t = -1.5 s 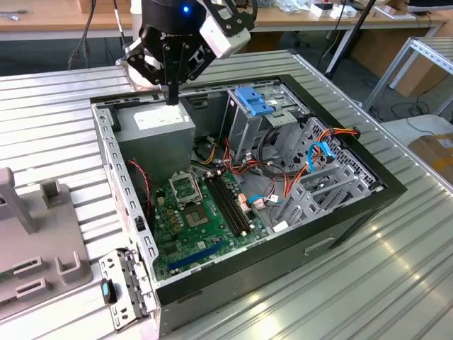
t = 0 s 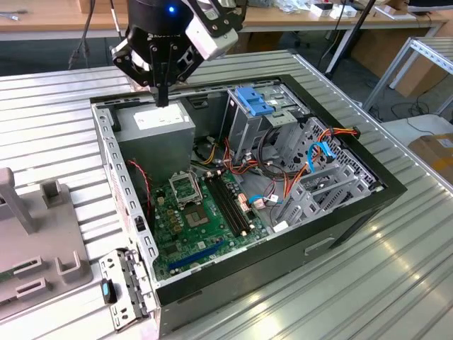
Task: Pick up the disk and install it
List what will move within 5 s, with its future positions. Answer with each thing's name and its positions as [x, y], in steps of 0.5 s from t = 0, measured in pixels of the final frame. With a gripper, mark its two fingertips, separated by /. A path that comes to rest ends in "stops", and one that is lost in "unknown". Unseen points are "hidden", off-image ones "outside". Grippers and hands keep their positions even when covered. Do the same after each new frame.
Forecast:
gripper: [161, 105]/[161, 105] [158, 105]/[158, 105] [155, 106]/[155, 106] [153, 106]/[153, 107] [149, 107]/[149, 107] [145, 108]/[145, 108] [141, 109]/[140, 109] [136, 109]/[136, 110] [130, 111]/[130, 111] [127, 111]/[126, 111] [121, 112]/[121, 112]

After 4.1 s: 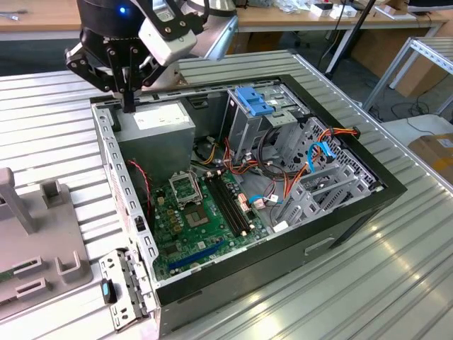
gripper: [129, 111]/[129, 111] [126, 111]/[125, 111] [120, 112]/[119, 112] [114, 113]/[114, 114] [106, 115]/[106, 115] [100, 116]/[100, 116] [93, 117]/[93, 117] [89, 118]/[88, 118] [85, 119]/[85, 119] [81, 120]/[81, 120] [76, 121]/[75, 121]

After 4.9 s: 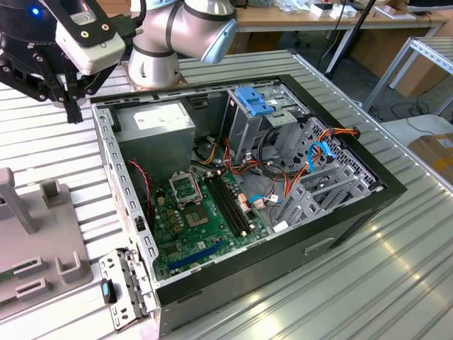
gripper: [77, 121]/[77, 121] [74, 121]/[74, 121] [74, 121]/[73, 121] [73, 121]/[73, 121] [69, 122]/[68, 122] [69, 122]/[68, 122] [66, 123]/[66, 123] [57, 124]/[56, 124] [50, 126]/[50, 126] [39, 127]/[39, 127] [33, 129]/[33, 129]

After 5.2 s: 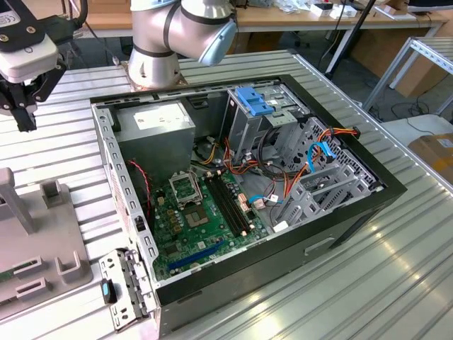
gripper: [31, 129]/[31, 129] [23, 130]/[23, 131] [17, 131]/[17, 132] [6, 133]/[6, 134] outside outside outside outside outside outside outside

